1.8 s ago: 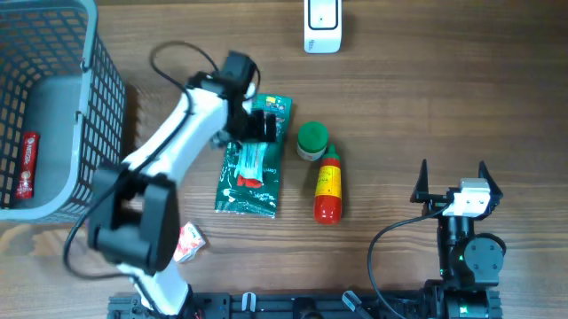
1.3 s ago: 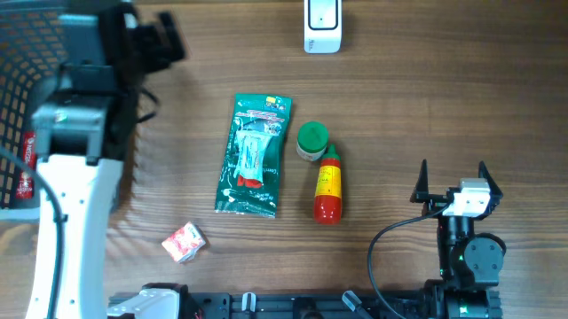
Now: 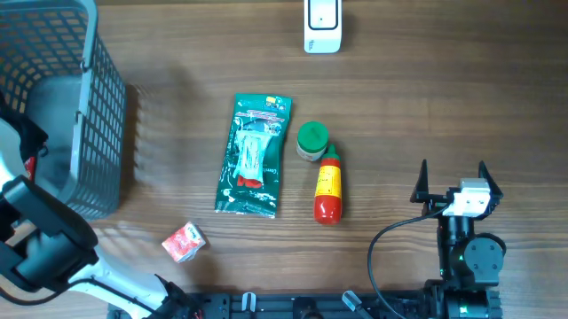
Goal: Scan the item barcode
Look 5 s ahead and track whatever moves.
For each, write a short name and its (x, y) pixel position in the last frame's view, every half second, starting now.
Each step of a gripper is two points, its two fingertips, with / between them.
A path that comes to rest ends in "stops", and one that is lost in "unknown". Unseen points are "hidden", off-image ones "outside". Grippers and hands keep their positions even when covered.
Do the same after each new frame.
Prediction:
red coffee stick sachet: (27, 165) hidden hidden (55, 144) (61, 144) hidden hidden hidden hidden (82, 105) (193, 69)
robot's left gripper: (20, 156)/(25, 152) (17, 160)/(17, 160) (23, 165)/(23, 165) (39, 152)/(39, 152) (43, 142)/(64, 117) (54, 156)/(70, 118) (60, 167)/(76, 131) (66, 151)/(66, 150) (68, 140)/(68, 139) (17, 91)/(17, 91) (205, 77)/(206, 77)

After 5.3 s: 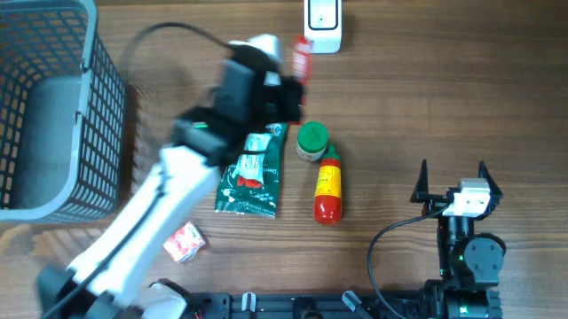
red coffee stick sachet: (300, 78) (378, 152) (384, 170) stops
robot's left gripper: (302, 88)/(302, 88) (379, 157)/(380, 157) (381, 164)/(384, 165) (366, 149)/(366, 149) (368, 43)/(368, 43) (285, 49)/(287, 50) (151, 14)/(168, 15) (111, 13)/(148, 10) outside/(1, 165) outside outside
robot's right gripper: (425, 161)/(479, 162) (425, 161)/(479, 162) (425, 161)/(479, 162) (425, 161)/(479, 162) (425, 161)/(479, 162) (425, 161)/(479, 162) (425, 161)/(479, 162) (418, 163)/(471, 160) (377, 187)/(378, 188) (387, 186)/(378, 186) (386, 120)/(411, 149)

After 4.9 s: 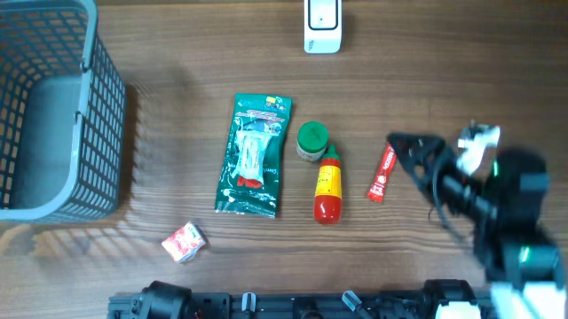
small jar with green lid: (311, 141) (311, 141) (311, 141) (311, 141) (302, 126) (316, 129) (321, 130) (323, 130) (323, 130) (324, 131) (317, 133)
robot's right gripper: (390, 132)/(408, 157) (333, 134)/(379, 140) (303, 128)/(339, 110) (296, 150)/(322, 131) (293, 121)/(320, 123) (318, 112)/(337, 134) (320, 114)/(339, 148) (293, 101)/(333, 82) (307, 133)/(335, 107) (313, 135)/(335, 124) (303, 126)/(331, 135)

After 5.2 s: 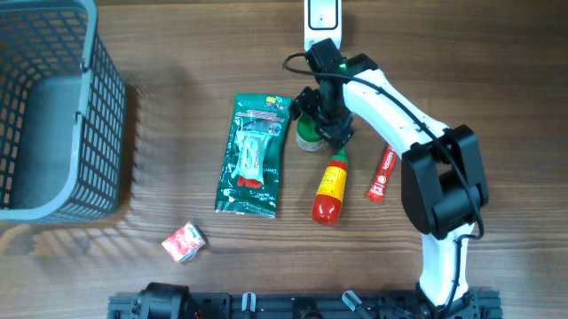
small jar with green lid: (311, 132) (311, 131) (311, 131) (311, 131) (311, 131) (314, 138) (315, 139) (315, 139) (312, 155) (311, 184) (316, 207)
robot's right gripper: (297, 118)/(326, 146) (305, 105)/(337, 134) (294, 108)/(330, 132) (294, 127)/(331, 141) (301, 136)/(325, 141) (300, 149)/(335, 145) (296, 131)/(337, 136) (301, 138)/(329, 148) (288, 155)/(314, 163) (293, 182)/(321, 188) (296, 198)/(330, 192)

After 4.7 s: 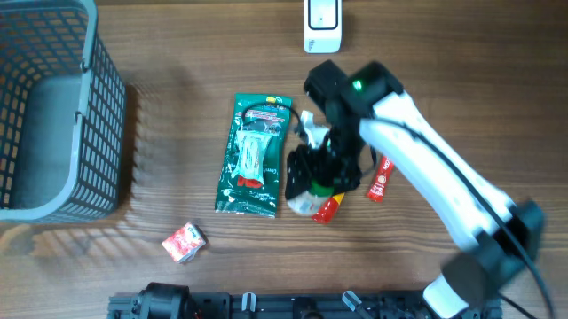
small jar with green lid: (311, 196) hidden hidden (323, 21) (334, 15) (357, 14) (481, 67) hidden hidden (566, 121) (566, 121)
robot's left gripper: outside outside outside outside/(13, 272) outside/(42, 221) (26, 203)/(93, 196) (87, 178)/(147, 173) (97, 180)/(155, 174) (107, 178)/(163, 172) (132, 178)/(182, 171) (147, 209)/(193, 202)
robot's right gripper: (290, 197)/(320, 197) (285, 147)/(319, 142) (281, 66)/(312, 64) (321, 9)/(351, 9) outside (374, 18)/(401, 20) (493, 78)/(519, 90) (533, 105)/(559, 137) (500, 49)/(526, 86) (364, 99)/(405, 115) (359, 163)/(393, 180)

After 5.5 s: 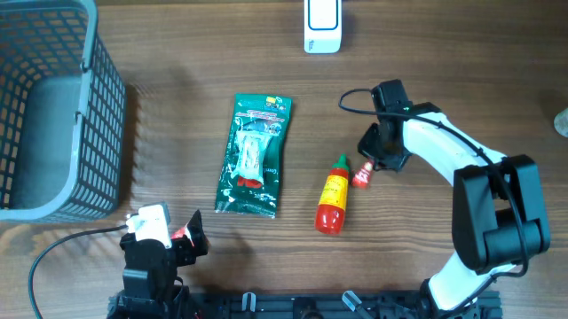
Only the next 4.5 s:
red coffee stick sachet: (372, 159) (346, 150) (320, 142) (308, 141) (277, 151) (261, 156) (282, 141) (316, 116) (333, 61) (336, 17)
robot's right gripper: (372, 159)/(372, 159) (334, 149)/(334, 149) (312, 138)/(312, 139) (311, 133)/(311, 134) (265, 155)/(265, 156) (258, 156)/(259, 156) (255, 136)/(255, 136) (309, 110)/(309, 110) (347, 67)/(347, 67) (337, 1)/(338, 1)

